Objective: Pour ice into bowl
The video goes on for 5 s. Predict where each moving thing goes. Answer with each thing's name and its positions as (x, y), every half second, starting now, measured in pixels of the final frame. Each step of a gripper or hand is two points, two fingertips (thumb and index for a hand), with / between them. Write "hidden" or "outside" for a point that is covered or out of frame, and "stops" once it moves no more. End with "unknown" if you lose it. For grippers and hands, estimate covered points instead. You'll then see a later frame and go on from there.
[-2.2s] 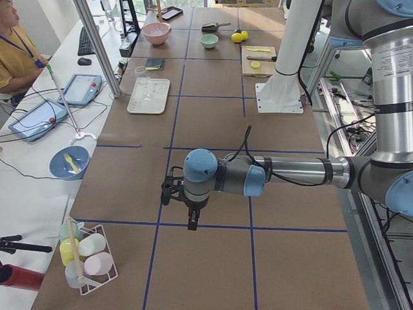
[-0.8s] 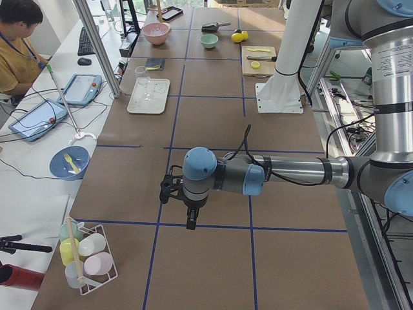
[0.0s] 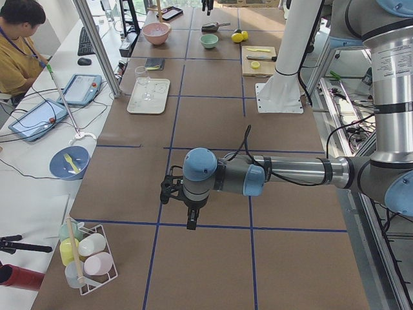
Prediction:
green bowl: (209, 41) (209, 41) (209, 41) (208, 42) (206, 44) (205, 57) (204, 76) (204, 91) (205, 97) (207, 101) (208, 104)
robot's right gripper: (208, 15)/(204, 11) (209, 25)/(206, 20) (211, 37)/(209, 31) (211, 38)/(210, 35) (207, 36)/(207, 36) (201, 49)/(200, 49) (203, 68)/(203, 68) (204, 89)/(204, 89) (208, 95)/(208, 94) (206, 96)/(207, 95) (200, 93)/(200, 86)

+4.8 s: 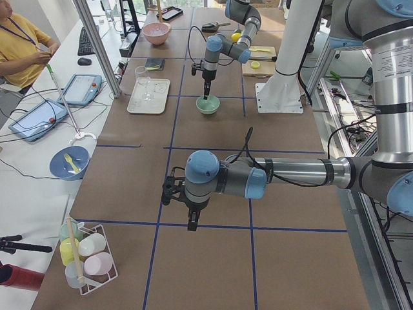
robot's left gripper: (192, 225)/(196, 202) (187, 222)/(192, 199) (169, 210)/(181, 190) (153, 186)/(169, 168) (159, 167)/(172, 150) (181, 170)/(189, 152) (200, 178)/(203, 160) (207, 184)/(209, 167) (204, 186)/(206, 170) (201, 186)/(203, 171) (198, 186)/(201, 172)
robot's right gripper: (204, 98)/(204, 93) (193, 79)/(193, 71) (187, 44)/(184, 38) (189, 19)/(185, 13) (199, 12)/(195, 6) (201, 11)/(197, 6) (201, 11)/(198, 5) stops

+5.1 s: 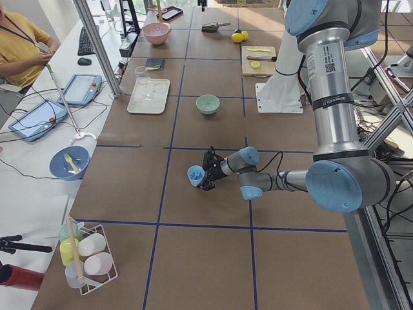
light blue cup: (196, 176) (195, 175) (192, 172) (185, 163) (178, 150) (175, 134) (181, 121) (187, 108) (192, 102) (195, 100) (198, 98)
robot's left gripper: (197, 186)/(200, 172) (195, 186)/(197, 172) (193, 183)/(195, 170) (185, 174)/(188, 163) (172, 153)/(179, 147) (165, 131)/(172, 126) (170, 117)/(177, 116) (184, 104)/(189, 106) (192, 97)/(196, 104) (193, 94)/(196, 104) (195, 93)/(198, 103)

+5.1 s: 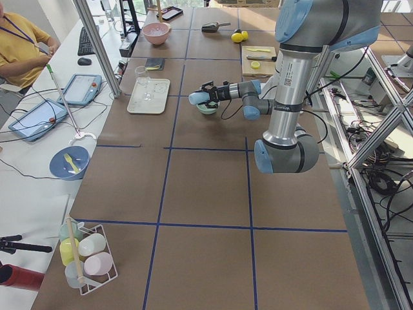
light blue cup: (199, 98) (201, 97) (202, 96) (203, 95) (203, 93) (201, 87) (198, 80) (195, 77) (185, 96) (175, 115) (171, 139)
human hand on the left: (47, 56)/(51, 57) (47, 56)/(51, 57) (47, 56)/(51, 57) (48, 54)/(52, 56) (48, 53)/(53, 55) (34, 39)/(36, 38) (17, 22)/(17, 20) (4, 9)/(1, 5) (6, 10)/(2, 5) stops
robot's left gripper: (195, 92)/(198, 103) (198, 91)/(200, 103) (199, 90)/(201, 102) (199, 91)/(201, 102) (199, 88)/(201, 99) (197, 79)/(199, 89) (196, 78)/(199, 81) (191, 78)/(196, 73) (187, 87)/(193, 82) (169, 113)/(175, 106) (169, 154)/(172, 145)

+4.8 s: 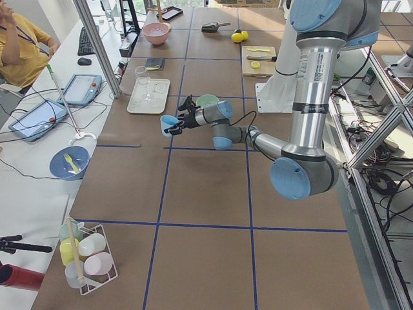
light blue cup: (169, 125) (174, 157) (181, 174) (186, 177) (190, 177) (194, 176) (196, 176) stops
human hand on the left: (9, 10)/(4, 5) (7, 11)/(2, 6) (12, 15)/(8, 11) (11, 15)/(7, 12) (8, 14)/(4, 12) (24, 23)/(27, 24) (36, 37)/(41, 40) (47, 53)/(51, 55) stops
robot's left gripper: (165, 136)/(170, 128) (174, 173)/(177, 162) (179, 185)/(181, 173) (186, 184)/(188, 172) (190, 184)/(191, 173) (194, 183)/(196, 172) (194, 185)/(198, 169) (192, 177)/(197, 162) (179, 175)/(187, 161) (160, 178)/(172, 165) (148, 191)/(162, 177)

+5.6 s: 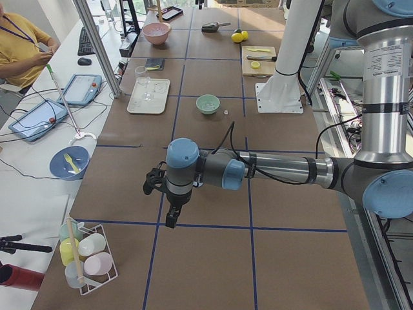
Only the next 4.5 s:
green bowl: (208, 104) (208, 104) (208, 104) (208, 104) (208, 104) (208, 105) (208, 105) (207, 104) (201, 77) (195, 47)
robot's left gripper: (172, 225)/(181, 203) (186, 226)/(193, 203) (184, 223)/(191, 200) stops
robot's right gripper: (201, 7)/(197, 3) (198, 24)/(194, 20) (204, 49)/(201, 45) (203, 82)/(203, 74) (202, 101)/(202, 92) (203, 102)/(204, 93) (207, 99)/(207, 97) (205, 95)/(205, 95) (194, 71)/(194, 70) (193, 39)/(193, 39)

